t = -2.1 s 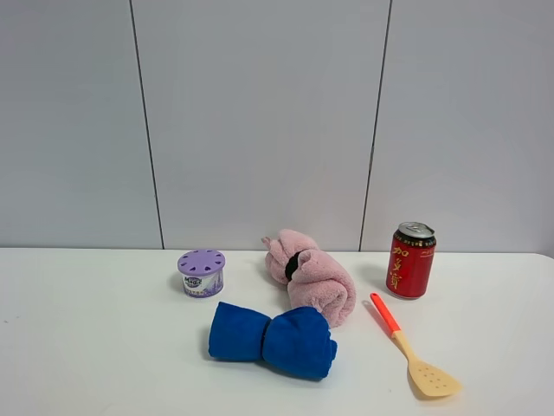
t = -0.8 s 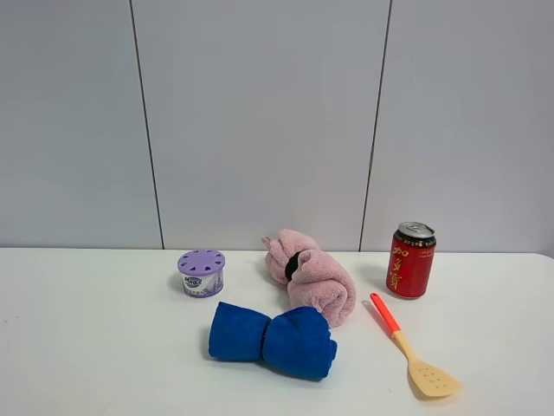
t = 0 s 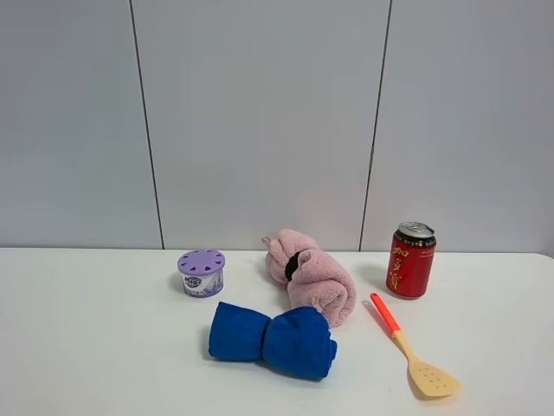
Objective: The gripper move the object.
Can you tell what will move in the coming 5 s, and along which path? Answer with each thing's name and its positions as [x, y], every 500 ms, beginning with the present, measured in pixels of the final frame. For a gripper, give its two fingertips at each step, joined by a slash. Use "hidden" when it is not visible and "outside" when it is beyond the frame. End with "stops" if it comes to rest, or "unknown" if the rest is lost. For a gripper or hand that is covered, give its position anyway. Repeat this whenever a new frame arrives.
rolled pink towel: [311, 276] [311, 276] [311, 276] [311, 276] [311, 276] [309, 276] [306, 276] [297, 276] [298, 278] [304, 265] [312, 197]
black robot gripper: outside outside outside [295, 211]/[357, 184] [282, 244]/[344, 231] [279, 264]/[337, 256] [281, 274]/[336, 263] [272, 284]/[324, 283] [282, 290]/[320, 293] [291, 272]/[328, 274] [302, 203]/[340, 207]

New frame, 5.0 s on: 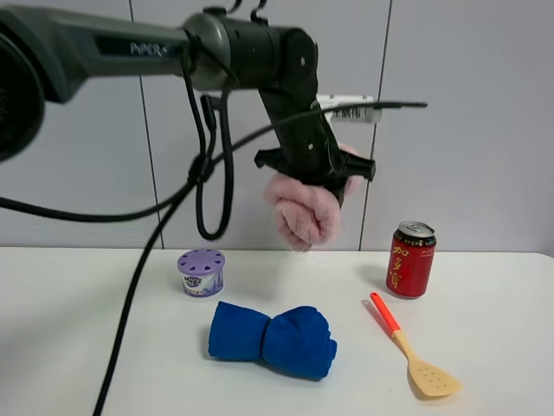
rolled pink towel: [312, 197] [222, 26] [61, 9] [40, 152] [70, 226] [83, 257] [85, 256] [92, 269] stops
black robot gripper: [302, 203]/[340, 207] [221, 38]/[260, 46] [57, 23]/[100, 33] [31, 163]/[73, 172] [63, 229]/[104, 237] [76, 257]/[116, 265] [74, 254]/[118, 261] [65, 254]/[123, 261] [51, 226]/[106, 234] [0, 55]/[40, 66] outside

